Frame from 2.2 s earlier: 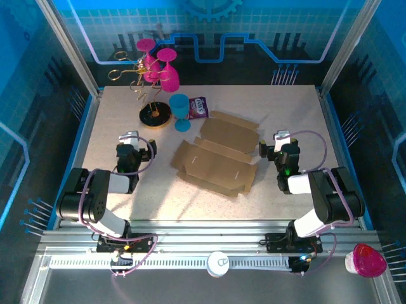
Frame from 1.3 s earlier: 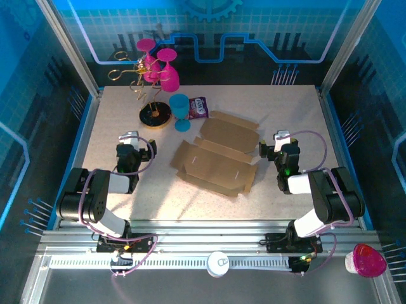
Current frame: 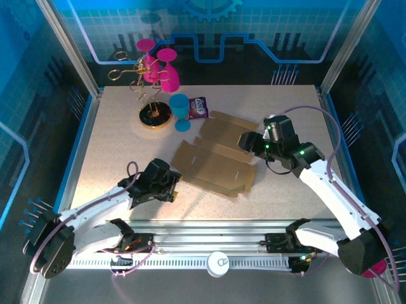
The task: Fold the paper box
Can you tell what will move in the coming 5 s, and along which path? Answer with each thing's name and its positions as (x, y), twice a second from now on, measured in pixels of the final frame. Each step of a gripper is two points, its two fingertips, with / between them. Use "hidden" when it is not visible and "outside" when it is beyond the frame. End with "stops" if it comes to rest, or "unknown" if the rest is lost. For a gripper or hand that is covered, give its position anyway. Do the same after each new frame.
brown cardboard box: (219, 155) (219, 155) (219, 155) (221, 150) (222, 149) (227, 145) (230, 134) (231, 134) (230, 133) (237, 128) (248, 135)
robot's left gripper: (176, 192)/(181, 180) (193, 192)/(196, 180) (196, 190)/(198, 181) (198, 178)/(199, 173) (200, 172)/(202, 169) (200, 165)/(200, 164) (201, 133)/(201, 133) (202, 132)/(202, 131) (199, 133)/(200, 133) (193, 118)/(212, 111) (185, 120)/(194, 112)
robot's right gripper: (242, 141)/(255, 147) (239, 151)/(250, 156) (228, 161)/(236, 165) (228, 162)/(235, 166) (228, 161)/(235, 166) (237, 145)/(246, 150) (231, 138)/(240, 140) (207, 157)/(217, 153) (207, 154)/(211, 152) (215, 142)/(216, 141) (243, 124)/(243, 124)

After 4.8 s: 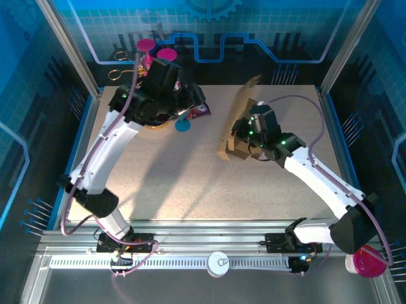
brown cardboard box: (242, 123) (256, 153) (250, 156) (250, 155) (246, 147) (246, 143) (246, 140) (245, 137) (240, 132) (232, 133) (231, 142)
robot's left gripper: (187, 108)/(201, 99) (199, 125)/(204, 118) (218, 132)/(222, 122) (223, 135)/(226, 124) (226, 131)/(230, 119) (221, 118)/(225, 106) (224, 118)/(228, 105) (226, 123)/(231, 110) (227, 123)/(231, 111) (227, 117)/(227, 117) (215, 119)/(215, 119)
robot's right gripper: (235, 127)/(235, 127) (241, 124)/(241, 125) (240, 129)/(240, 129) (240, 125)/(240, 125) (239, 120)/(239, 121) (239, 116)/(239, 116) (239, 115)/(240, 115) (239, 112)/(239, 113) (236, 113)/(236, 113) (235, 113)/(235, 113) (247, 110)/(247, 124)

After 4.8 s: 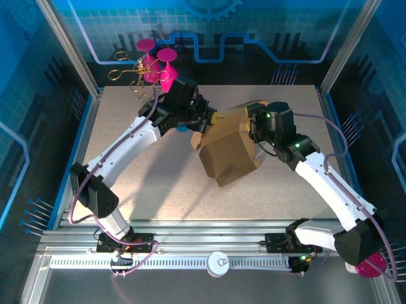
brown cardboard box: (231, 141) (230, 142) (230, 143) (237, 147) (244, 150) (244, 150) (245, 149) (245, 151) (243, 154) (245, 155) (247, 156)
robot's left gripper: (217, 117)/(217, 117) (215, 118)/(215, 117) (214, 121)/(216, 115) (179, 144)/(183, 139) (194, 156)/(197, 151) (209, 149)/(211, 141) (214, 151)/(216, 144) (216, 153)/(219, 147) (214, 154)/(215, 151) (195, 169)/(199, 160) (177, 166)/(183, 158)
robot's right gripper: (248, 109)/(248, 122) (238, 104)/(237, 115) (235, 110)/(235, 111) (255, 115)/(255, 116) (260, 118)/(260, 118) (262, 117)/(262, 118) (260, 115)/(260, 116) (260, 115)/(260, 115) (255, 125)/(255, 125) (252, 122)/(252, 122) (244, 130)/(244, 130)

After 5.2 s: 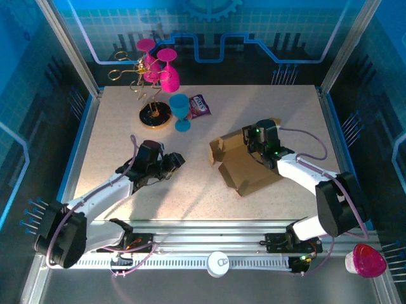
robot's left gripper: (178, 168)/(184, 161) (196, 158)/(204, 156) (206, 157)/(214, 159) (211, 156)/(217, 158) (217, 155)/(223, 157) (218, 153)/(226, 156) (217, 150)/(227, 152) (218, 148)/(224, 149) (217, 147)/(219, 147) (215, 149)/(220, 149) (215, 149)/(216, 149)

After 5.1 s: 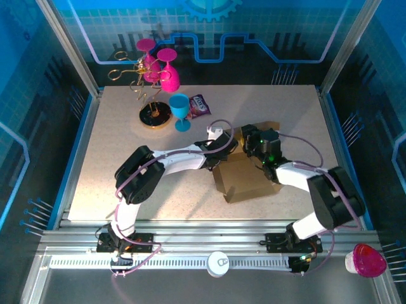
brown cardboard box: (246, 160) (236, 150) (234, 151) (234, 153) (236, 153) (238, 153) (237, 152) (237, 151) stops
robot's left gripper: (213, 149)/(214, 149) (203, 131)/(204, 131) (203, 135)/(204, 135) (203, 136)/(204, 136) (205, 135)/(206, 135) (206, 135)/(207, 135) (205, 134)/(206, 134) stops
robot's right gripper: (242, 128)/(242, 135) (287, 99)/(289, 111) (267, 93)/(272, 102) (255, 104)/(262, 112) (250, 110)/(254, 116) (252, 108)/(254, 114) (277, 132)/(279, 135) (268, 147)/(273, 153) (259, 141)/(266, 148) (255, 142)/(260, 147) (255, 138)/(260, 142)

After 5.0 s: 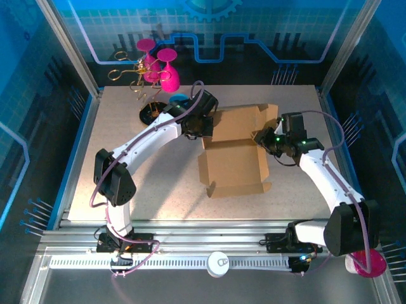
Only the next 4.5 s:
brown cardboard box: (236, 149) (234, 145) (233, 144) (231, 145) (229, 145) (226, 145) (221, 141) (219, 139) stops
robot's left gripper: (203, 132)/(204, 132) (201, 127)/(202, 127) (200, 127)/(201, 127) (200, 129)/(201, 129) (201, 129)/(202, 129) (198, 130)/(199, 130) (192, 124)/(193, 124) (192, 121)/(193, 121) stops
robot's right gripper: (255, 139)/(259, 142) (274, 117)/(284, 120) (269, 116)/(275, 117) (269, 116)/(269, 116) (259, 117)/(259, 117) (244, 117)/(257, 114) (273, 90)/(277, 92) (256, 111)/(259, 111) (247, 112)/(252, 110) (241, 110)/(247, 107)

